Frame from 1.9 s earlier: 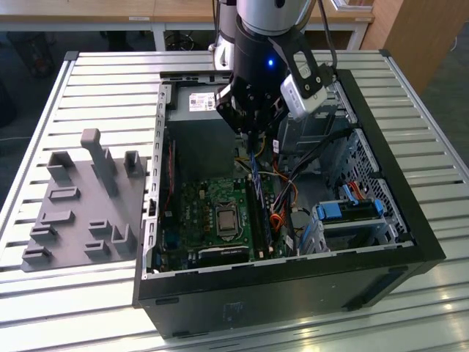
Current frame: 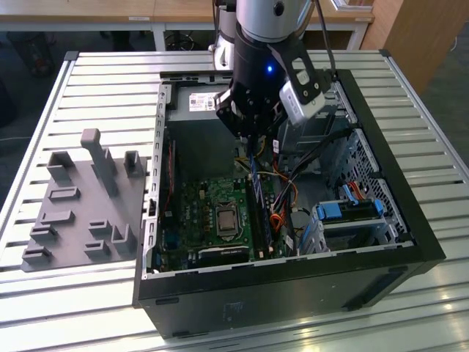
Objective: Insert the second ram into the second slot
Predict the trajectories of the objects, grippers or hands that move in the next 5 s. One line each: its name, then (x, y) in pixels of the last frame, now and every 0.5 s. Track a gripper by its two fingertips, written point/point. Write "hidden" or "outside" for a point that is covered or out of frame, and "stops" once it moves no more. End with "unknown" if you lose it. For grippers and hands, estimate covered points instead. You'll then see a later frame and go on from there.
RAM stick: (253, 163) (253, 164) (253, 165) (253, 165) (252, 168) (252, 170) (252, 172) (251, 174) (251, 176) stops
black robot gripper: (250, 156)/(254, 156) (250, 157)/(254, 157) (250, 158)/(254, 158) (250, 159)/(254, 159) (249, 162)/(254, 162) (249, 164)/(253, 164) (249, 166)/(253, 166) (248, 168)/(253, 168) (248, 169)/(253, 169) stops

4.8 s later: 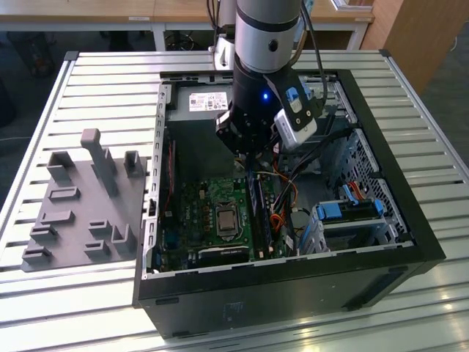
RAM stick: (251, 178) (250, 179) (250, 180) (250, 181) (250, 184) (250, 188) (250, 191) (251, 194) stops
black robot gripper: (248, 172)/(252, 172) (247, 173)/(252, 173) (247, 174)/(251, 174) (247, 175)/(251, 175) (247, 178)/(251, 178) (247, 181)/(251, 181) (247, 184)/(252, 184) (248, 187)/(252, 187) stops

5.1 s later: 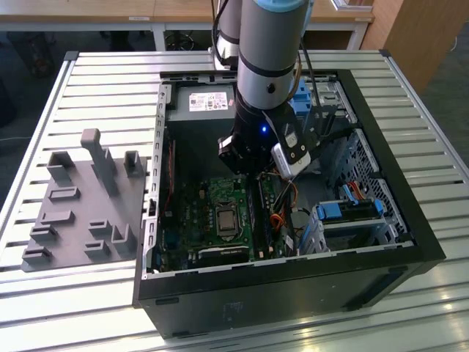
RAM stick: (252, 197) (253, 198) (254, 199) (254, 200) (254, 201) (254, 202) (254, 203) (254, 204) stops
black robot gripper: (249, 190)/(254, 190) (250, 191)/(255, 191) (251, 192)/(255, 192) (251, 193)/(255, 193) (251, 194)/(255, 194) (251, 195)/(255, 195) (251, 197)/(256, 197) (251, 197)/(256, 197) stops

